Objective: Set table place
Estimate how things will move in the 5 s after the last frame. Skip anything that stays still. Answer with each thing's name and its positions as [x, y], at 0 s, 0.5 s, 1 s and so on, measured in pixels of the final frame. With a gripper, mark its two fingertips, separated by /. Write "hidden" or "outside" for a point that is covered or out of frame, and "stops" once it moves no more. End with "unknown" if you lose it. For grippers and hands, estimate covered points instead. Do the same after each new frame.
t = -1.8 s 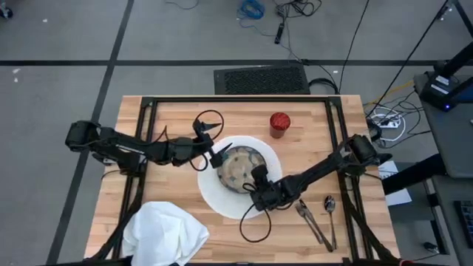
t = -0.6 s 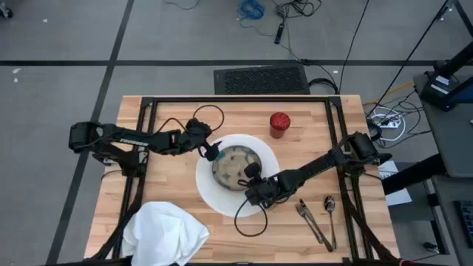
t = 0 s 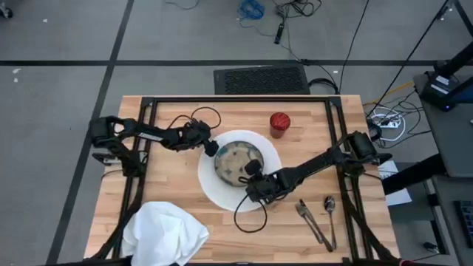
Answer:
white plate: [239, 171] [236, 173] [229, 174] [228, 173] [229, 173] [229, 172] [229, 172] [233, 173] [243, 175] stops
patterned ceramic bowl: [239, 164] [236, 166] [231, 167] [228, 166] [228, 168] [228, 169] [228, 169] [232, 170] [243, 172] stops
left gripper: [210, 141]/[214, 146] [211, 139]/[217, 143] [211, 138]/[217, 142] [211, 137]/[217, 142] [211, 137]/[217, 141] [212, 135]/[218, 139] [212, 128]/[222, 136] [211, 123]/[224, 135] [211, 123]/[224, 135] [212, 125]/[225, 138] [219, 135]/[227, 151]
right gripper: [245, 178]/[248, 183] [243, 181]/[246, 185] [240, 182]/[243, 186] [237, 181]/[240, 186] [236, 183]/[240, 188] [237, 181]/[241, 190] [244, 176]/[249, 192] [258, 172]/[261, 192] [273, 170]/[273, 189] [284, 166]/[283, 186] [292, 166]/[291, 187]

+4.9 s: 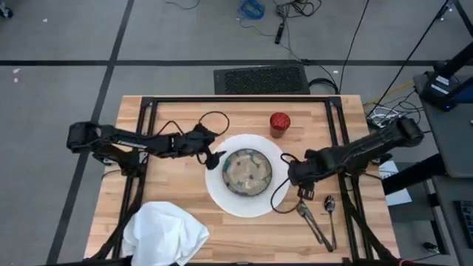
left gripper: [220, 135]/[227, 151] [218, 135]/[226, 149] [217, 135]/[224, 147] [216, 134]/[223, 144] [222, 137]/[230, 146] [228, 137]/[235, 145] [226, 134]/[234, 143] [226, 134]/[234, 143] [226, 133]/[233, 143] [225, 131]/[233, 144] [223, 132]/[232, 148]
right gripper: [295, 166]/[293, 186] [283, 168]/[283, 189] [270, 171]/[272, 192] [258, 174]/[261, 194] [251, 171]/[254, 191] [241, 166]/[245, 188] [240, 166]/[243, 188] [238, 169]/[241, 189] [246, 163]/[248, 185] [257, 164]/[257, 185] [265, 163]/[263, 185]

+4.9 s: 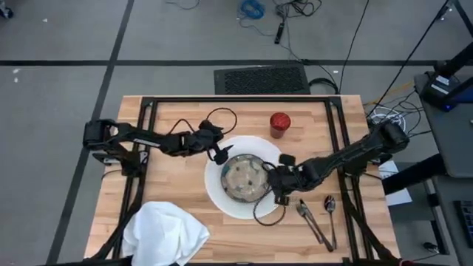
left gripper: [224, 129]/[234, 146] [221, 144]/[227, 157] [218, 158]/[220, 168] [216, 169]/[214, 177] [216, 169]/[214, 177] [216, 169]/[214, 177] [216, 169]/[215, 176] [217, 169]/[215, 176] [217, 169]/[216, 176] [218, 167]/[217, 175] [220, 160]/[222, 171]
right gripper: [267, 166]/[265, 187] [259, 155]/[257, 175] [252, 144]/[249, 163] [246, 135]/[243, 153] [247, 129]/[243, 148] [248, 123]/[244, 144] [249, 128]/[245, 149] [250, 138]/[248, 160] [252, 149]/[250, 171] [257, 146]/[255, 169] [269, 142]/[266, 165]

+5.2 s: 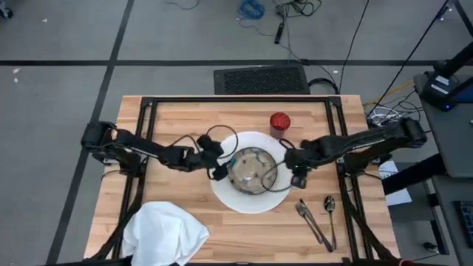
metal spoon: [331, 219] [331, 219] [331, 219] [331, 219] [331, 219] [331, 219] [331, 220] [326, 214] [315, 198] [304, 183] [301, 172]
left gripper: [224, 149]/[231, 162] [230, 124]/[240, 143] [229, 150]/[231, 162] [219, 162]/[218, 174] [214, 168]/[213, 178] [219, 159]/[219, 177] [228, 149]/[231, 171] [236, 143]/[241, 166] stops
right gripper: [282, 141]/[279, 164] [301, 167]/[298, 186] [317, 194]/[310, 208] [322, 200]/[316, 213] [328, 208]/[321, 218] [331, 212]/[324, 219] [331, 215]/[326, 219] [327, 210]/[323, 213] [316, 195]/[312, 198] [305, 180]/[301, 182] [302, 168]/[299, 170]

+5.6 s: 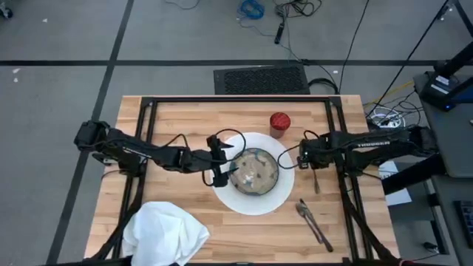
metal table knife: [316, 225] [316, 225] [316, 225] [316, 225] [316, 225] [316, 225] [316, 225] [316, 225] [316, 224] [315, 218] [314, 215]
right gripper: [314, 161]/[310, 163] [316, 157]/[311, 159] [313, 157]/[309, 158] [316, 157]/[309, 158] [316, 154]/[307, 156] [318, 182]/[307, 186] [319, 210]/[308, 217] [319, 218]/[309, 224] [317, 220]/[311, 224] [316, 215]/[312, 218] [315, 213]/[311, 216]

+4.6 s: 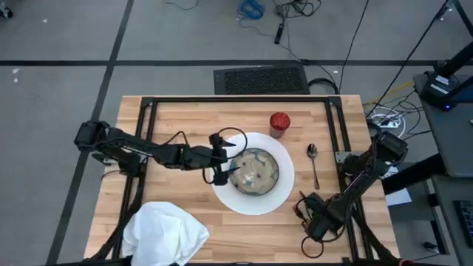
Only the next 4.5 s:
metal table knife: [315, 216] [314, 215] [316, 214] [316, 214] [315, 216] [315, 218] [315, 220] [315, 222] [311, 227] [310, 231]
left gripper: [236, 145]/[241, 167] [238, 152]/[239, 176] [238, 152]/[240, 176] [240, 153]/[243, 176] [248, 157]/[250, 179] [264, 166]/[265, 188] [280, 175]/[279, 197] [293, 182]/[292, 205] [295, 183]/[294, 205] [288, 189]/[287, 211]
right gripper: [316, 214]/[312, 216] [315, 212]/[312, 216] [317, 212]/[315, 215] [319, 213]/[316, 217] [318, 215]/[315, 219] [317, 216]/[314, 220] [317, 218]/[314, 221] [314, 219]/[311, 223] [304, 221]/[301, 225] [298, 224]/[296, 228]

